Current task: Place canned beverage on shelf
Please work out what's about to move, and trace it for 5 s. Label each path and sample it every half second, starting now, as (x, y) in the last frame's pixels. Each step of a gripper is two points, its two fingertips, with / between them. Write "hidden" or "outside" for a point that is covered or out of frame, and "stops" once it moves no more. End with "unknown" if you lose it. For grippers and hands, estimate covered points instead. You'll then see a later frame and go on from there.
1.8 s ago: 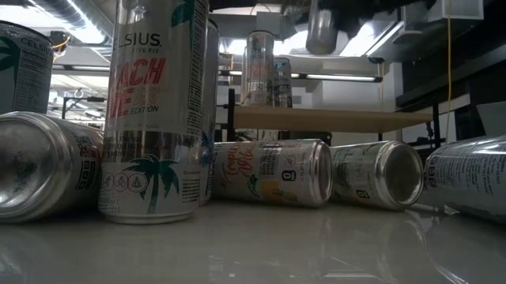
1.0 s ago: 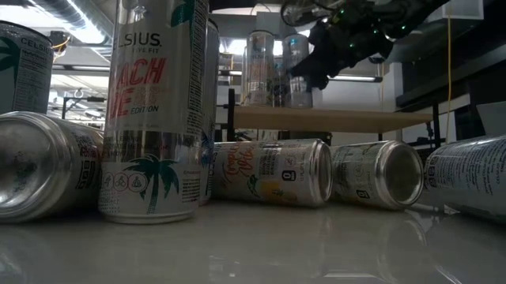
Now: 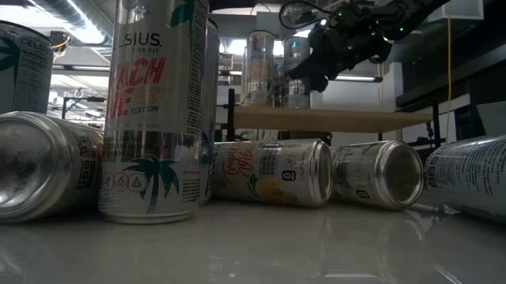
white and blue Celsius can: (296, 73) (297, 73) (297, 73) (298, 73) (298, 74) (298, 74) (289, 75) (284, 75) stops
robot's right gripper: (291, 75)/(289, 88) (291, 75)/(289, 88) (292, 69)/(290, 85) (307, 71)/(309, 83) (325, 74)/(328, 92) (316, 86)/(321, 95) (298, 97)/(302, 102) (293, 101)/(298, 107) (291, 95)/(295, 104) (283, 90)/(289, 97) (285, 92)/(293, 97)

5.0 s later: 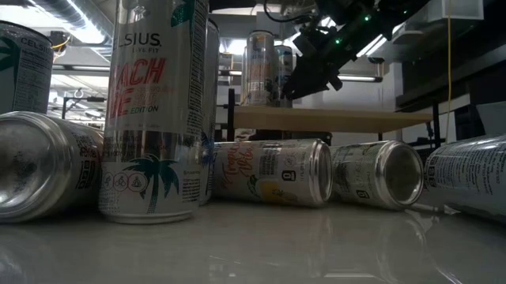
robot's left gripper: (257, 5)/outside (257, 5)/outside (257, 5)/outside (254, 11)/outside (252, 13)/outside stops
robot's right gripper: (285, 92)/(293, 97) (281, 87)/(289, 93) (282, 87)/(290, 92) (309, 69)/(315, 78) (317, 64)/(320, 74) (316, 65)/(320, 75) (316, 64)/(321, 77) (324, 66)/(330, 87) (372, 34)/(375, 79) (425, 3)/(461, 57) (468, 53)/outside

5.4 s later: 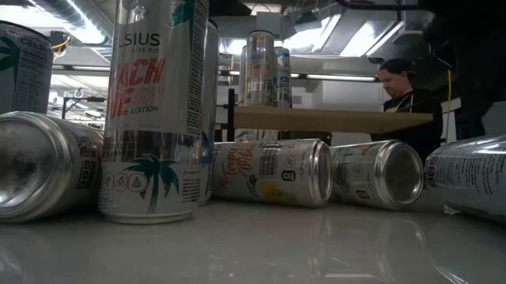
white and blue Celsius can: (484, 177) (483, 177) (482, 176) (473, 161) (460, 142) (421, 113) (367, 88) (351, 101) (349, 126) (349, 135) (351, 136)
white can with green and yellow print: (371, 174) (370, 174) (366, 174) (365, 174) (365, 174) (362, 174) (358, 174) stops
robot's right gripper: (468, 120)/outside (443, 158)/outside (436, 170)/outside (445, 185)/outside (430, 164)/(483, 189) (362, 85)/(388, 109) (338, 68)/(360, 76) (328, 83)/(352, 84) (326, 113)/(351, 110) (325, 123)/(351, 119) (325, 139)/(355, 133)

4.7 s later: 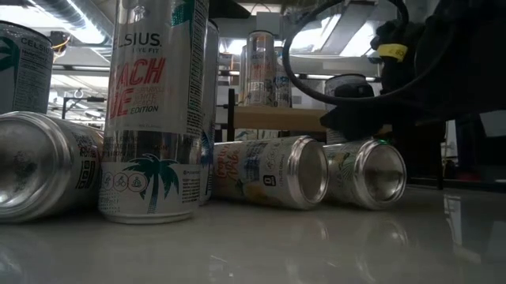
white and blue Celsius can: (349, 136) (352, 136) (356, 137) stops
white can with green and yellow print: (358, 174) (352, 174) (345, 174) (338, 174) stops
robot's right gripper: (324, 126)/(352, 121) (329, 159)/(361, 150) (342, 152)/(373, 140) (350, 125)/(377, 120) (371, 79)/(379, 83) (396, 27)/(375, 45) (381, 35)/(344, 50) (374, 58)/(332, 70) (373, 76)/(327, 82) (385, 91)/(336, 92) (380, 103)/(334, 101)

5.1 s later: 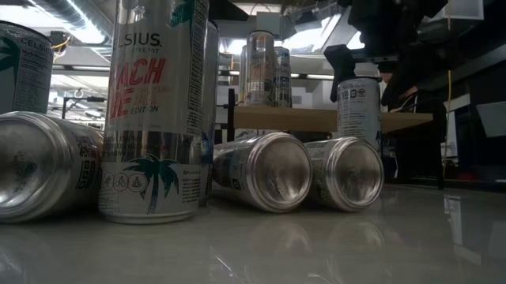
white and blue Celsius can: (359, 137) (359, 137) (359, 137) (358, 137) (350, 129) (337, 107) (324, 85) (314, 46) (310, 54) (306, 68) (302, 70)
robot's right gripper: (379, 103)/(333, 101) (380, 103)/(334, 101) (382, 106)/(332, 98) (376, 108)/(336, 102) (369, 104)/(338, 103) (345, 98)/(325, 99) (334, 62)/(318, 67) (325, 12)/(314, 19) (316, 30)/(312, 34) (308, 49)/(305, 53) (306, 49)/(303, 52)

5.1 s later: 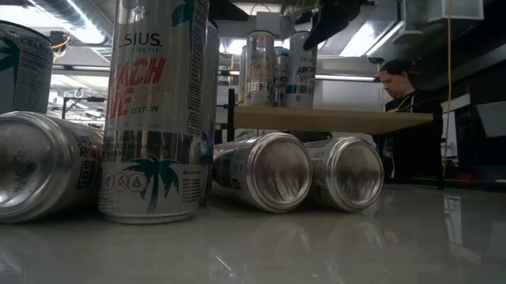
white and blue Celsius can: (301, 70) (300, 69) (300, 69) (300, 72) (300, 72) (300, 72) (298, 72) (295, 71) (292, 71) stops
robot's right gripper: (304, 48)/(301, 51) (303, 47)/(300, 50) (303, 47)/(300, 50) (303, 45)/(299, 49) (310, 42)/(307, 45) (343, 17)/(337, 24) (343, 63)/(345, 62) (324, 83)/(332, 80) (307, 94)/(317, 92) stops

